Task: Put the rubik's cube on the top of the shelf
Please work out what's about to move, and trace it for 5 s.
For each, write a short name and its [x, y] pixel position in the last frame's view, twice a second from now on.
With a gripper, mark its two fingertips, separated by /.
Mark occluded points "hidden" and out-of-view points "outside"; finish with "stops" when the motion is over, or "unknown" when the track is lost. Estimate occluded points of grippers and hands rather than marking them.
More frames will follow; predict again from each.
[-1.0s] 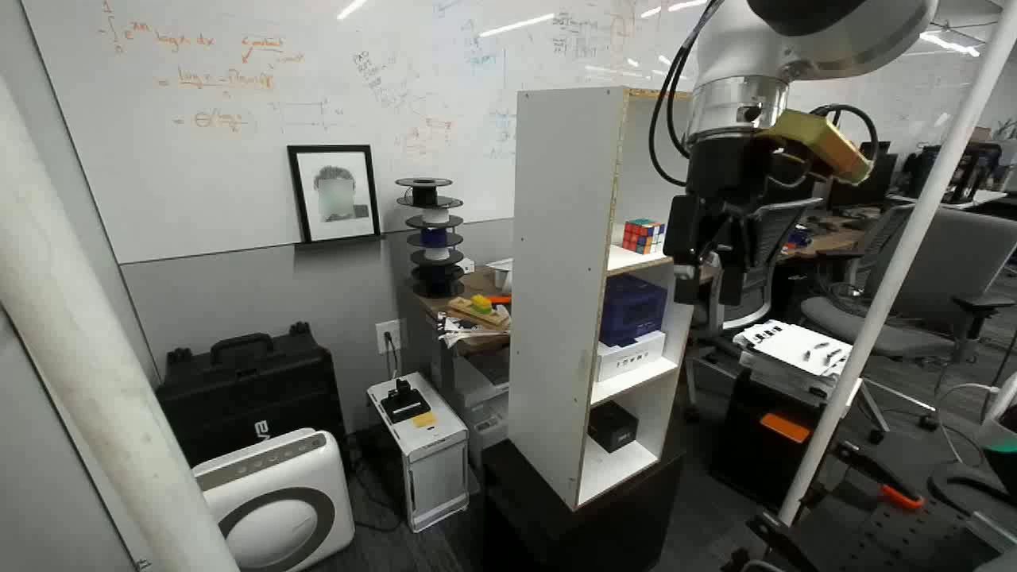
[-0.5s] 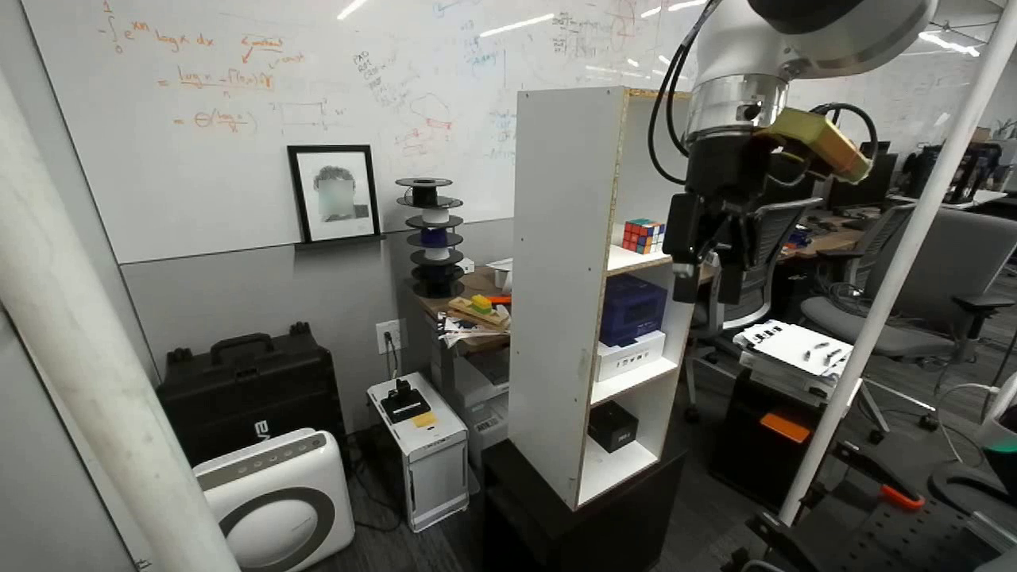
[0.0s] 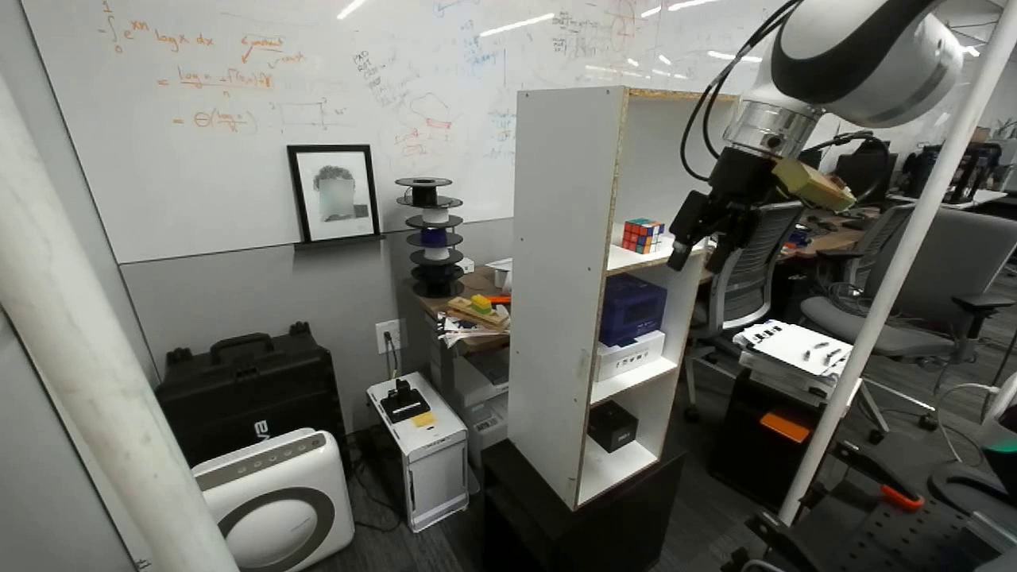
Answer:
rubik's cube: [642, 237] [642, 237] [642, 237] [642, 237] [642, 237] [645, 231] [638, 231] [635, 236] [642, 239] [649, 241] [658, 223]
gripper: [710, 272]/[675, 270] [721, 228]/[688, 227] [678, 208]/[644, 205] [686, 222]/[652, 219] [664, 229]/[631, 223] [659, 250]/[636, 247] [651, 247]/[629, 244] [651, 256]/[629, 253] [662, 257]/[640, 254] [668, 262]/[646, 262] [678, 248]/[654, 243]

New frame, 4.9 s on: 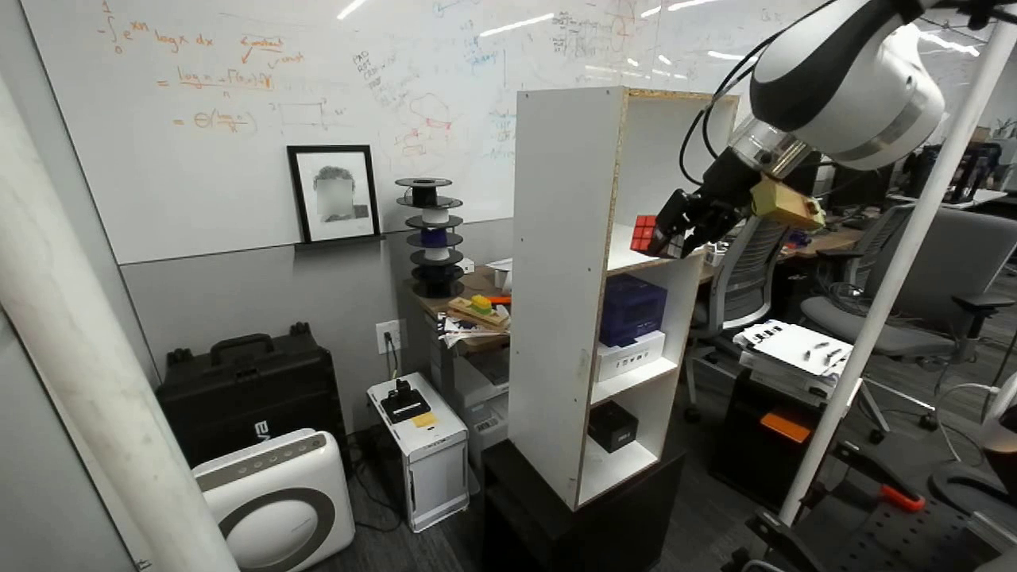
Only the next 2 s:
rubik's cube: [655, 237] [682, 134] hidden [671, 18] [659, 53]
gripper: [676, 256]/[652, 253] [700, 165]/[675, 148] outside [688, 30]/[664, 2] [667, 84]/[641, 66]

